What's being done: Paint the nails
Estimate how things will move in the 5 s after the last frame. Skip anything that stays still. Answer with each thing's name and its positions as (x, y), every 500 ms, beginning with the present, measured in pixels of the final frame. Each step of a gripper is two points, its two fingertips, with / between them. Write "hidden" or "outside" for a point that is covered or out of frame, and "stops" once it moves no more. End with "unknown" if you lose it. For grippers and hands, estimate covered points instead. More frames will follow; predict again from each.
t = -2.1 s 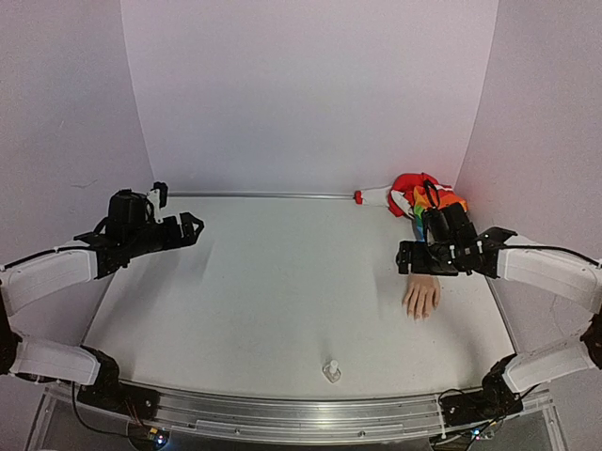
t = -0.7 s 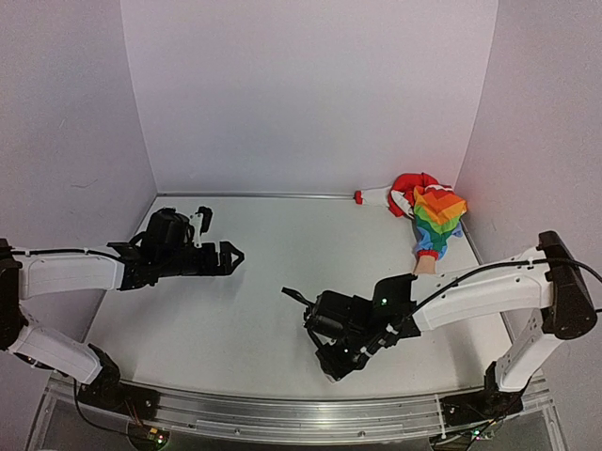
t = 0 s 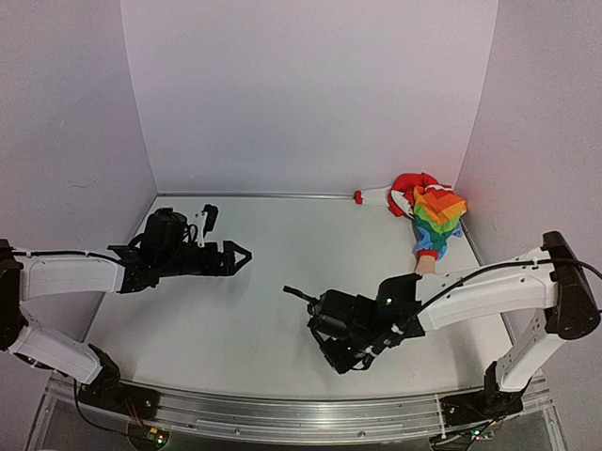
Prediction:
clear nail polish bottle: hidden (346, 302) (327, 303) (319, 303) (320, 301) (319, 297) (313, 280) (303, 263) (300, 261) (305, 279) (307, 257)
white brush cap: hidden (356, 294) (336, 292) (328, 291) (328, 288) (327, 285) (318, 268) (307, 252) hidden (310, 267) (310, 243)
left gripper: (251, 257)/(250, 254) (292, 281)/(291, 276) (309, 294)/(311, 286) (317, 303)/(320, 292) (318, 303)/(320, 294) (318, 300)/(319, 293) (315, 283)/(312, 277) (312, 266)/(300, 260) (311, 263)/(297, 258) (307, 280)/(304, 274) (311, 260)/(304, 252)
right gripper: (340, 368)/(333, 360) (353, 297)/(351, 291) (334, 295)/(332, 289) (325, 294)/(324, 288) (324, 292)/(323, 286) (323, 288)/(321, 282) (323, 263)/(320, 258) (308, 252)/(304, 245) (306, 251)/(303, 245) (304, 266)/(301, 260) (310, 248)/(309, 243)

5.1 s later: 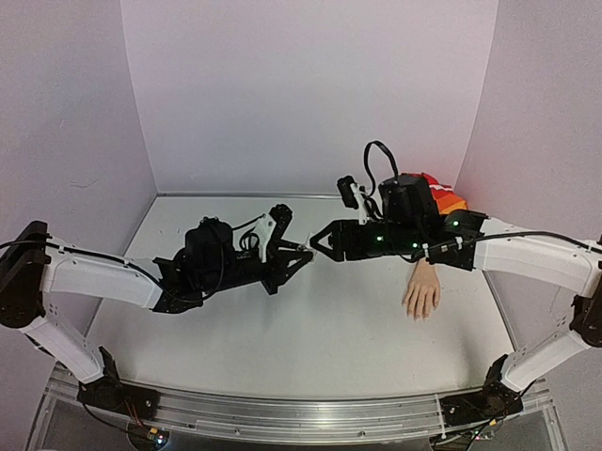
clear nail polish bottle: (307, 254) (290, 245) (291, 250) (295, 251) (291, 234) (290, 241) (292, 253) (293, 250) (292, 234) (289, 234) (295, 262)
white brush cap: (309, 240) hidden hidden (299, 234) (296, 221) hidden (297, 236) (298, 233) (296, 221) hidden (301, 249)
left gripper: (311, 256)/(304, 248) (299, 248)/(287, 242) (299, 253)/(289, 245) (298, 253)/(292, 244) (299, 238)/(287, 229) (296, 245)/(286, 236) (295, 255)/(290, 246) (297, 252)/(290, 244) (300, 237)/(287, 230) (298, 237)/(285, 229) (297, 264)/(293, 254)
right gripper: (311, 244)/(310, 240) (293, 236)/(291, 229) (297, 247)/(295, 241) (302, 261)/(301, 256) (293, 218)/(290, 212) (287, 229)/(285, 224) (287, 243)/(286, 238) (290, 241)/(289, 234) (293, 217)/(290, 209) (291, 220)/(288, 213) (291, 251)/(289, 239)

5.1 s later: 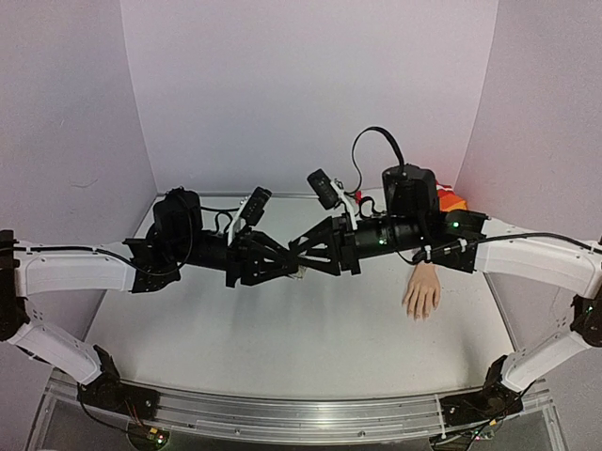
clear nail polish bottle: (296, 269) (292, 224) (288, 228) (287, 240) (287, 237) (290, 226) (293, 233) (290, 226) (290, 221) (293, 228) (292, 243)
white brush cap: (301, 249) (298, 210) hidden hidden (290, 218) (293, 210) hidden hidden (291, 202) (297, 211) hidden
left gripper: (297, 270)/(294, 260) (299, 227)/(287, 219) (297, 231)/(285, 223) (292, 242)/(285, 234) (290, 238)/(284, 230) (297, 228)/(286, 220) (299, 236)/(289, 227) (294, 229)/(286, 221) (294, 223)/(286, 215) (301, 231)/(289, 223) (297, 244)/(289, 236)
right gripper: (292, 258)/(290, 245) (287, 210)/(285, 205) (286, 210)/(284, 204) (283, 231)/(282, 224) (294, 230)/(293, 225) (293, 211)/(291, 206) (287, 217)/(284, 211) (294, 225)/(293, 219) (299, 217)/(298, 212) (293, 206)/(290, 200) (285, 226)/(283, 219)

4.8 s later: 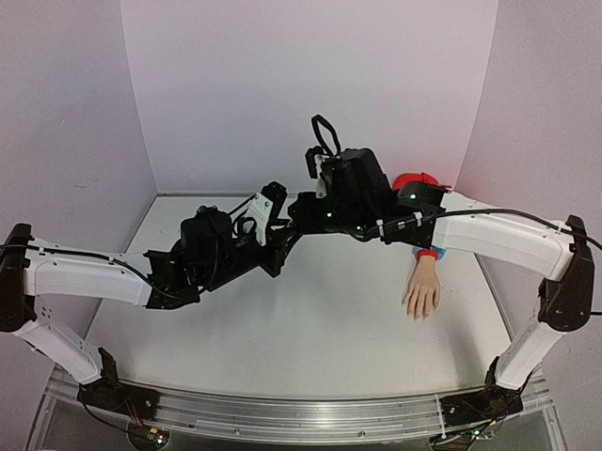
clear nail polish bottle: (292, 230) (292, 257) (284, 225) (288, 230) (287, 242) (285, 234) (282, 228) (285, 230) (291, 239) (292, 248) (301, 236)
white brush cap: hidden (297, 237) (286, 208) (293, 215) (293, 225) (290, 215) (287, 213) hidden (297, 222) (299, 227) (308, 218)
left gripper: (300, 233)/(288, 225) (293, 256)/(290, 249) (289, 226)/(280, 220) (296, 233)/(284, 225) (290, 244)/(285, 235) (288, 235)/(283, 227) (288, 230)/(278, 223) (293, 232)/(281, 225) (296, 240)/(288, 233) (294, 248)/(290, 239) (305, 237)/(298, 229)
right gripper: (291, 214)/(288, 208) (278, 241)/(277, 231) (299, 217)/(298, 211) (288, 219)/(286, 214) (282, 226)/(280, 220) (292, 248)/(290, 241) (285, 219)/(283, 213) (281, 215)/(279, 210) (286, 228)/(285, 223) (293, 242)/(294, 235) (298, 219)/(297, 213)

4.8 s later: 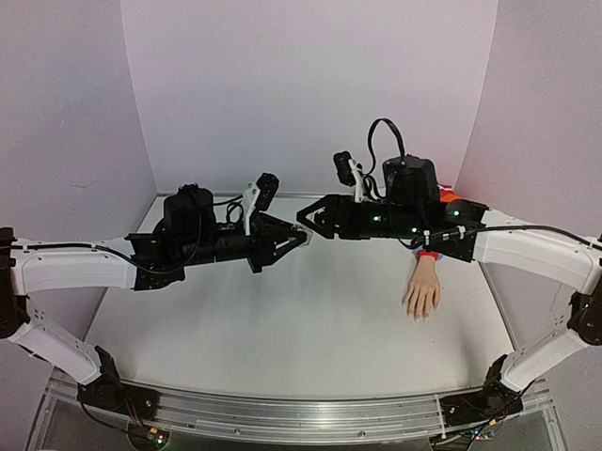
clear nail polish bottle: (302, 236) (300, 235) (297, 246) (293, 252) (289, 254) (289, 256) (289, 257) (289, 257) (289, 257) (282, 245) (267, 212)
white brush cap: (309, 218) (307, 218) (303, 227) (300, 233) (298, 238) (299, 239) (305, 235) (310, 233) (322, 232) (389, 243) hidden
left gripper: (306, 238)/(298, 229) (305, 237)/(296, 229) (300, 247)/(294, 239) (296, 253)/(291, 244) (292, 257)/(287, 248) (292, 259)/(286, 249) (292, 261)/(286, 251) (292, 262)/(286, 251) (292, 262)/(286, 250) (285, 250)/(279, 239) (271, 217)/(263, 206)
right gripper: (298, 219)/(297, 213) (296, 218)/(295, 213) (297, 233)/(295, 227) (294, 240)/(292, 235) (289, 244)/(287, 238) (290, 245)/(289, 239) (298, 242)/(296, 236) (302, 240)/(300, 234) (314, 237)/(312, 232) (384, 247)/(382, 242) (429, 283)/(427, 278)

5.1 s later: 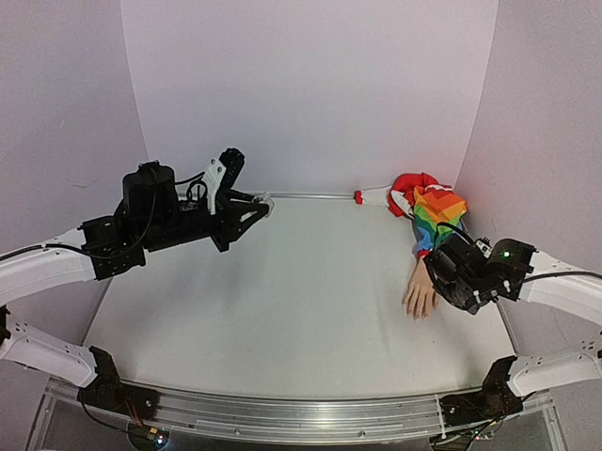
clear nail polish bottle: (263, 205) (260, 210) (255, 208) (253, 207) stops
left gripper: (268, 210)/(260, 199) (265, 215)/(256, 204) (260, 212)/(251, 202) (258, 211)/(249, 201) stops
right gripper: (436, 290)/(434, 286) (421, 296)/(419, 292) (413, 301)/(410, 296) (408, 303)/(405, 298) stops

